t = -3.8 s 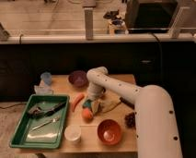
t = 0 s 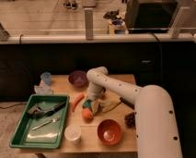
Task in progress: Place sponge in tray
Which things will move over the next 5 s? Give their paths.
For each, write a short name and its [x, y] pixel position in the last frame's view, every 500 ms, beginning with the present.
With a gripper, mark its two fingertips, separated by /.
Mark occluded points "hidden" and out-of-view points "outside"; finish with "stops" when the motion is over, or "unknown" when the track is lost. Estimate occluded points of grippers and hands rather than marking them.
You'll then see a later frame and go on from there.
robot's right gripper: [90, 107]/[89, 106] [90, 107]/[89, 106] [90, 107]/[89, 106] [90, 107]/[89, 106] [90, 108]/[89, 106] [93, 112]/[86, 102] [94, 113]/[86, 100] [94, 113]/[86, 100] [93, 108]/[85, 97] [90, 102]/[87, 98] [91, 104]/[87, 99]

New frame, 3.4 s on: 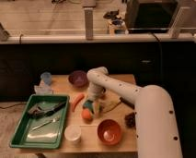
teal sponge: [91, 107] [92, 107] [92, 107] [92, 107] [92, 107] [92, 107] [92, 107] [92, 107] [91, 107] [90, 107] [89, 104]
robot's right gripper: [94, 113]/[86, 100] [93, 109]/[85, 98] [90, 102]/[87, 98] [90, 103]/[88, 100] [94, 108]/[85, 97] [97, 109]/[86, 95] [97, 109]/[87, 95] [97, 111]/[86, 97] [95, 113]/[86, 100] [91, 109]/[88, 104] [90, 103]/[89, 102]

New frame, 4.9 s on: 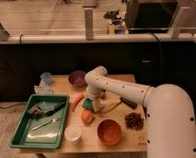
teal sponge: [90, 105] [84, 100] [76, 97] [59, 104] [44, 119] [40, 127] [39, 127] [43, 128] [48, 131] stops
robot's right gripper: [90, 104]/[89, 103] [87, 99]/[87, 98] [77, 97]/[76, 96] [60, 102]/[59, 101] [45, 118]/[43, 118] [46, 132]/[31, 131] [50, 127]/[27, 126] [52, 126]/[28, 125] [54, 126]/[29, 126] stops

